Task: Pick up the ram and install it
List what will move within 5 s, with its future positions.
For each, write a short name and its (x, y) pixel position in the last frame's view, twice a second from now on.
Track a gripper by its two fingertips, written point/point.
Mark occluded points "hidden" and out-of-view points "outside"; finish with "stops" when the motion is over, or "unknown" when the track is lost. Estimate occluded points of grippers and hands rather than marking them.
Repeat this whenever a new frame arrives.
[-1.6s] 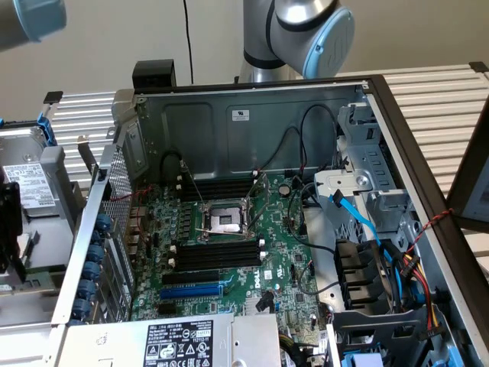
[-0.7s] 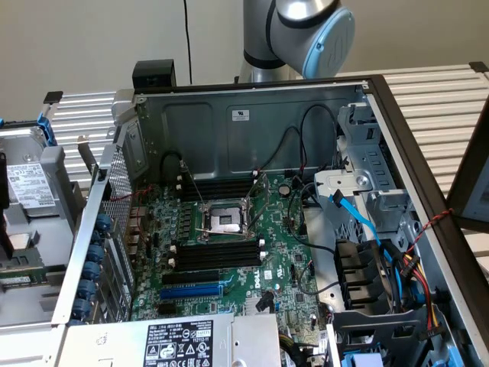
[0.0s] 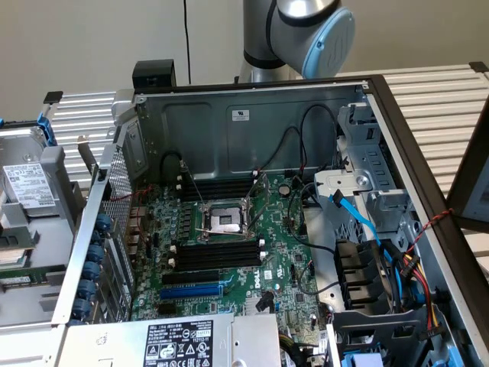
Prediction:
green RAM stick: (0, 240) (0, 224) (0, 208) (0, 191) hidden hidden (0, 162) (0, 153) (0, 147) (3, 143) (11, 140)
black two-finger gripper: outside outside outside outside outside outside outside outside outside (10, 141)/(12, 137) (28, 138)/(30, 135)

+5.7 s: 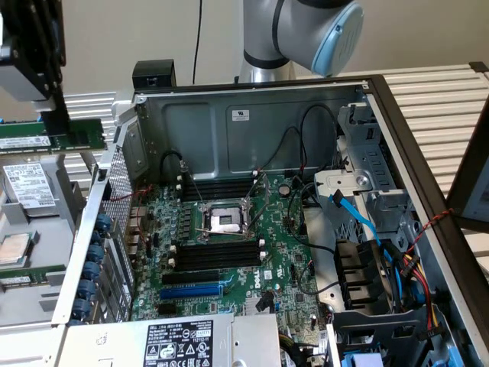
green RAM stick: (40, 138) (61, 136) (82, 134) (103, 132) (124, 130) (145, 129) (165, 127) (186, 130) (203, 134) (219, 138) (219, 138)
black two-finger gripper: (57, 135)/(59, 131) (78, 133)/(79, 130) (100, 131)/(100, 128) (121, 129)/(122, 125) (142, 128)/(143, 124) (163, 126)/(164, 123) (184, 125)/(185, 122) (205, 128)/(205, 124) (222, 131)/(222, 127) (238, 136)/(238, 132) (236, 136)/(236, 132)

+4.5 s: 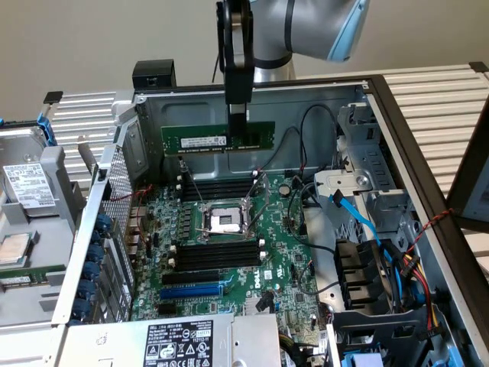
green RAM stick: (219, 138) (219, 138) (215, 140) (214, 143) (216, 148) (216, 154) (215, 161) (215, 167) (215, 171) (215, 175) (215, 179)
black two-finger gripper: (238, 136)/(238, 132) (236, 136)/(236, 132) (233, 137)/(233, 134) (231, 140)/(231, 137) (232, 146)/(232, 142) (232, 152)/(232, 148) (231, 159)/(231, 155) (230, 166)/(230, 162) (230, 170)/(230, 166) (229, 174)/(229, 170) (229, 177)/(229, 174)

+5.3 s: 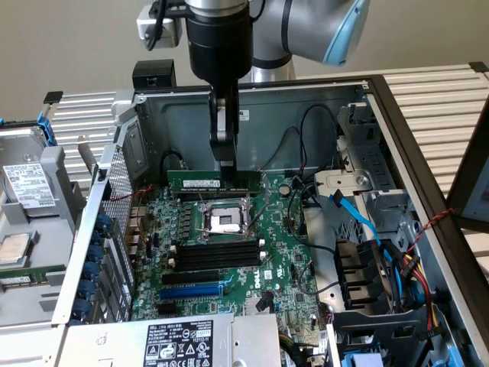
green RAM stick: (215, 181) (216, 187) (216, 193) (217, 201) (218, 209) (218, 216) (219, 223) (219, 230) (219, 236) (219, 240) (219, 244)
black two-finger gripper: (228, 180)/(228, 176) (229, 185)/(229, 181) (230, 191)/(230, 187) (231, 200)/(231, 196) (232, 208)/(232, 204) (232, 215)/(232, 211) (232, 222)/(232, 218) (232, 229)/(232, 225) (232, 236)/(232, 232) (232, 239)/(232, 235) (231, 243)/(231, 239)

